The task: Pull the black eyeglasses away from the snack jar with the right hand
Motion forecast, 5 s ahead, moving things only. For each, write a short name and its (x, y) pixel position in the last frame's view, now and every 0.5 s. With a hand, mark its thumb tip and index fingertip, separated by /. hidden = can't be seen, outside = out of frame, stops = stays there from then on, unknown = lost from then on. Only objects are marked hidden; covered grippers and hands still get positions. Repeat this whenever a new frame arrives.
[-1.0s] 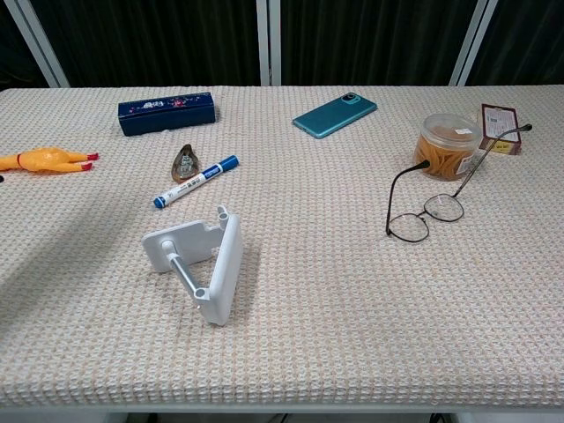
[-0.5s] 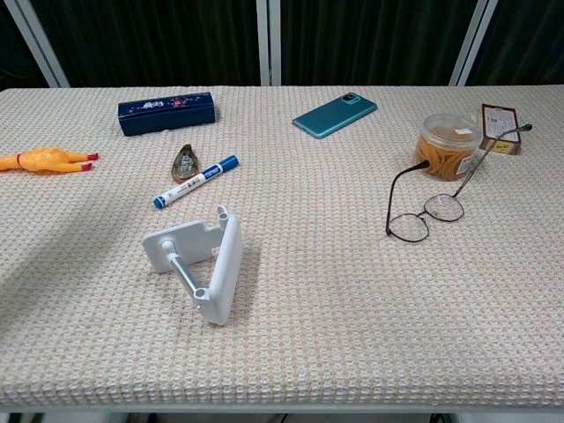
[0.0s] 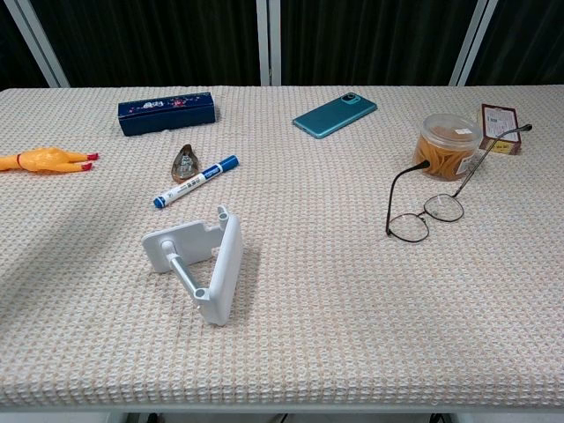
black eyeglasses: (438, 194) (438, 194) (438, 194) (434, 194) (426, 202) (423, 209) (423, 209) (423, 209) (423, 209) (425, 208) (429, 208)
right robot hand: outside outside (562, 192)/(520, 124) (562, 201)/(486, 135) (557, 226)/(452, 164) (536, 248)/(429, 191) (539, 208)/(429, 133) (555, 161)/(430, 47) (519, 256)/(371, 166) (501, 247)/(376, 172) (517, 237)/(404, 171)

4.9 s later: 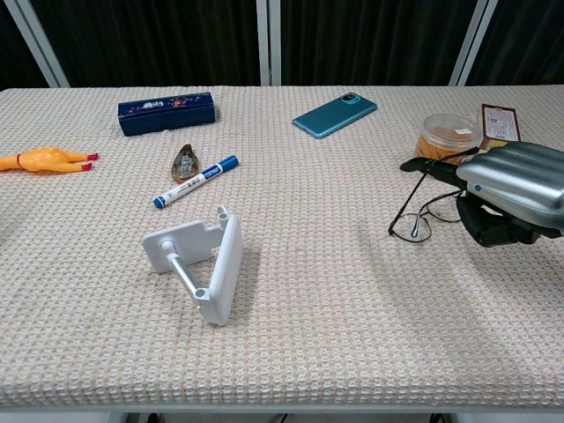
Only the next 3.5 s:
right robot hand: (516, 234)/(400, 167) (524, 245)/(420, 184) (546, 256)/(438, 186) (547, 263)/(439, 189) (539, 273)/(435, 201) (555, 259)/(449, 183) (562, 250)/(457, 172) outside

